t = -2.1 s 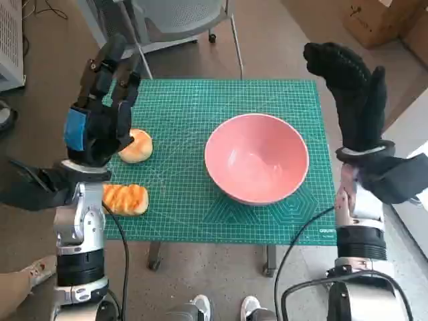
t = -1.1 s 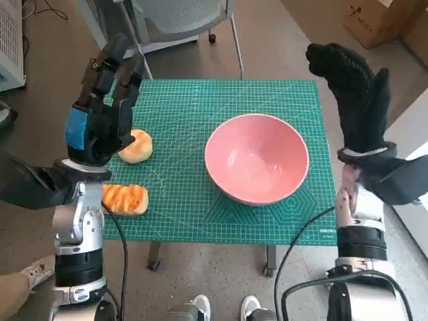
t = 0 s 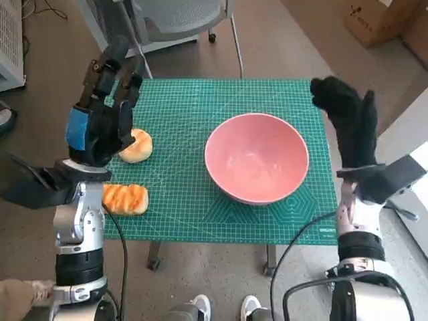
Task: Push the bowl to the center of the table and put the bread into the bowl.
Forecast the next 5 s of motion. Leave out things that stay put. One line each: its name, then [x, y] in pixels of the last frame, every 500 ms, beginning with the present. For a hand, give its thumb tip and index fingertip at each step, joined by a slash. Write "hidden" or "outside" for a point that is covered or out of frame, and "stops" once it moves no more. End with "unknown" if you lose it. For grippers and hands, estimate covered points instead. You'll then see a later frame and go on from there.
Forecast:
pink bowl: [257, 159] [257, 159] [257, 159] [254, 160] [241, 163] [230, 166] [219, 169] stops
hand on the left: [126, 104]/[122, 37] [125, 108]/[122, 44] [125, 110]/[121, 49] [122, 112]/[118, 51] [117, 117]/[113, 55] [112, 121]/[107, 60] [107, 126]/[101, 65] [103, 130]/[93, 65] [99, 134]/[86, 65] [103, 162]/[87, 86] [112, 206]/[95, 121]
hand on the right: [370, 92]/[315, 82] [362, 102]/[320, 96] [352, 109]/[321, 107] [332, 112]/[304, 110] [312, 104]/[282, 104] [293, 96]/[262, 97] [274, 88]/[242, 91] [301, 73]/[256, 71] [329, 58]/[270, 50] [341, 57]/[275, 45] [342, 65]/[275, 49]

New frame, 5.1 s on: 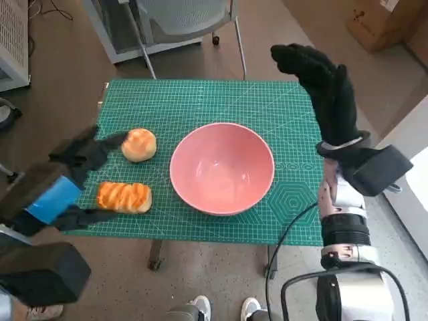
long striped bread: [121, 199] [121, 199] [121, 199] [121, 199] [121, 199] [121, 199] [122, 200] [121, 177] [139, 139] [195, 136] [211, 148]
hand on the left: [114, 215]/[96, 128] [117, 223]/[110, 144] [116, 222]/[110, 151] [117, 220]/[111, 160] [120, 217]/[119, 171] [122, 216]/[126, 176] [123, 217]/[130, 178] [120, 196]/[126, 147] [131, 156]/[137, 104] [185, 154]/[200, 103] [201, 163]/[218, 115]
hand on the right: [342, 67]/[275, 49] [337, 68]/[272, 53] [337, 68]/[272, 54] [339, 70]/[273, 55] [341, 72]/[275, 57] [342, 72]/[276, 58] [345, 73]/[278, 58] [345, 74]/[279, 60] [346, 74]/[280, 61] [348, 74]/[281, 59] [356, 78]/[287, 61]

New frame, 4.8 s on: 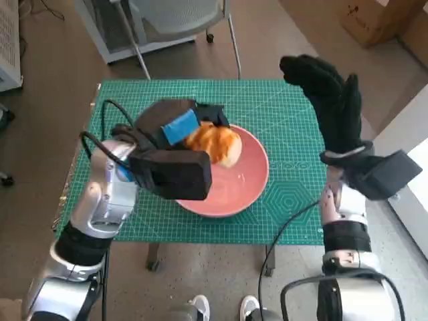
long striped bread: [209, 142] [214, 157] [208, 191] [218, 177] [225, 167] stops
hand on the left: [199, 159]/[216, 113] [203, 169]/[221, 118] [199, 171]/[208, 104] [166, 153]/[159, 78] [131, 139]/[110, 60] [123, 146]/[110, 83] [128, 152]/[120, 100] [131, 157]/[131, 114] [135, 161]/[140, 126] [135, 161]/[145, 128] [135, 159]/[146, 126]
hand on the right: [352, 76]/[284, 60] [362, 81]/[292, 63] [364, 82]/[295, 64] [362, 82]/[293, 64] [361, 80]/[292, 64] [360, 79]/[289, 64] [360, 80]/[290, 64] [364, 80]/[294, 64] [368, 81]/[298, 64] [371, 84]/[301, 66] [372, 87]/[303, 68]

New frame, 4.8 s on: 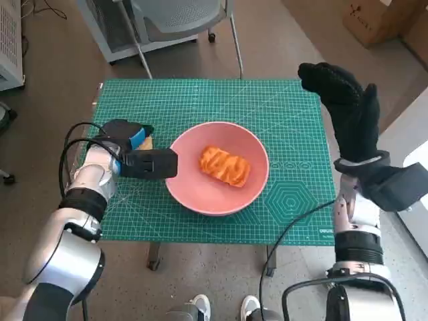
round bread bun: [135, 146] [132, 139] [146, 100] [175, 110] [189, 145] [204, 179] [212, 192] [216, 189] [220, 187] stops
hand on the left: [136, 162]/[148, 130] [133, 154]/[142, 120] [141, 116]/[150, 75] [163, 124]/[175, 83] [179, 145]/[186, 92] [196, 166]/[198, 101] [190, 162]/[182, 90] [168, 141]/[146, 66] [150, 124]/[117, 47] [145, 120]/[115, 40] [142, 116]/[113, 35]
hand on the right: [372, 86]/[303, 68] [371, 87]/[302, 68] [371, 86]/[302, 67] [371, 85]/[301, 66] [369, 86]/[299, 67] [367, 87]/[297, 69] [367, 87]/[297, 68] [369, 86]/[297, 65] [370, 84]/[297, 63] stops

